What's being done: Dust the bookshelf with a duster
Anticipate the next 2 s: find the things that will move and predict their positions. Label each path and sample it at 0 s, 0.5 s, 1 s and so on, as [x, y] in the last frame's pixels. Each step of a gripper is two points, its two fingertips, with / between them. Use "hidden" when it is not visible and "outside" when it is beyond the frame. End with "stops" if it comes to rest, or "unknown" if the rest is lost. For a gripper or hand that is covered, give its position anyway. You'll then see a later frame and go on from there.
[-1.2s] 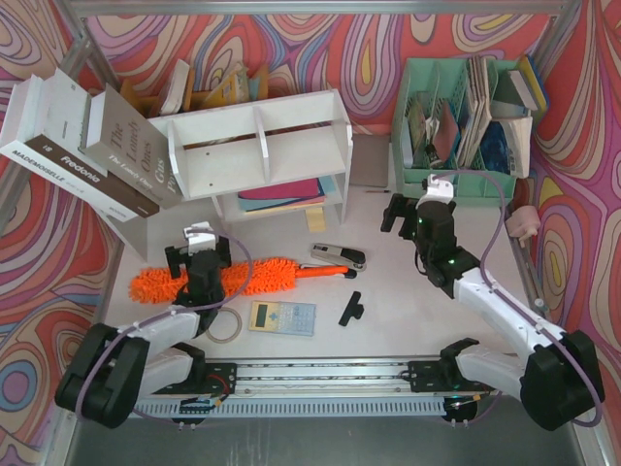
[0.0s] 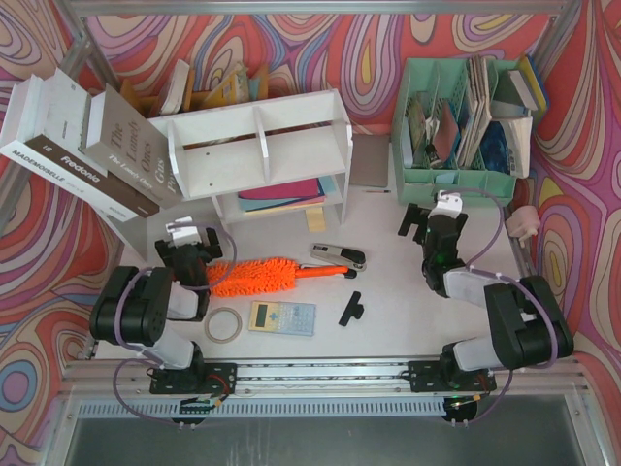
robot's right gripper: [409, 215]/[440, 221] [414, 219]/[444, 223] [403, 228]/[433, 227] stops

